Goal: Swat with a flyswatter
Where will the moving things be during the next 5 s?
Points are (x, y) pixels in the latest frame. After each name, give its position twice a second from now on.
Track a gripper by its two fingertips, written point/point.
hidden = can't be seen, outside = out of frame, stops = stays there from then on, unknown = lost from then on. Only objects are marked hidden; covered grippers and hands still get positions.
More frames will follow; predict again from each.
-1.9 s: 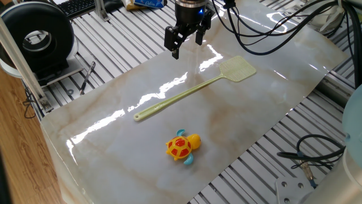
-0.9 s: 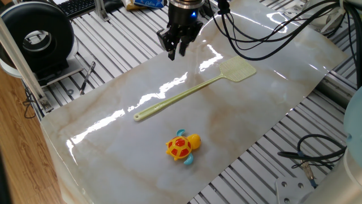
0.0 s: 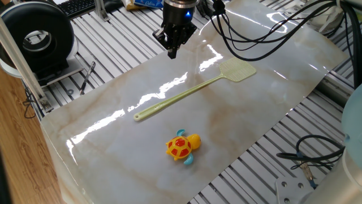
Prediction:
gripper: (170, 56)/(170, 56) (170, 55)/(170, 55) (170, 55)/(170, 54) (170, 55)/(170, 55) (166, 51)/(166, 51) (163, 51)/(164, 51) (167, 50)/(167, 50) (168, 51)/(168, 51) (171, 53)/(171, 53) (172, 53)/(172, 53) (166, 49)/(166, 49)

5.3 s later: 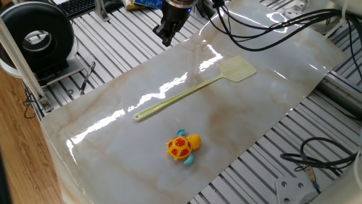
gripper: (160, 47)/(169, 41) (160, 55)/(161, 54) (161, 66)/(169, 56) (164, 76)/(169, 64) (163, 85)/(165, 73) (160, 94)/(158, 82) (157, 103)/(154, 91) (162, 102)/(158, 91) (162, 102)/(158, 91) (161, 105)/(156, 95) (161, 109)/(156, 99)

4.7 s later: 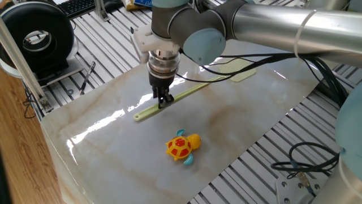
light green flyswatter: (197, 88) (197, 88) (197, 88) (197, 88) (200, 92) (198, 85) (190, 81) (173, 86) (181, 81) (192, 75) (177, 77)
gripper: (161, 107)/(156, 97) (161, 109)/(156, 100) (160, 111)/(155, 101) (159, 112)/(154, 103) (155, 109)/(155, 109) (153, 102)/(153, 101) (144, 92)/(144, 92) (126, 95)/(125, 95) (131, 92)/(131, 91) (142, 86)/(142, 86) (134, 87)/(134, 87)

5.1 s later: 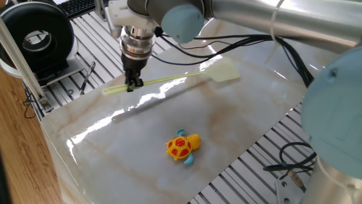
light green flyswatter: (173, 78) (179, 74) (186, 71) (185, 75) (181, 81) (175, 85) (179, 85) (184, 83) (186, 87) stops
gripper: (130, 88)/(130, 87) (126, 89)/(126, 89) (140, 84)/(140, 83) (141, 85)/(141, 85) (134, 92)/(134, 91) (128, 94)/(128, 94) (132, 94)/(132, 94) (137, 94)/(137, 93) (142, 100)/(139, 88) (142, 99)/(139, 88) (150, 86)/(150, 86)

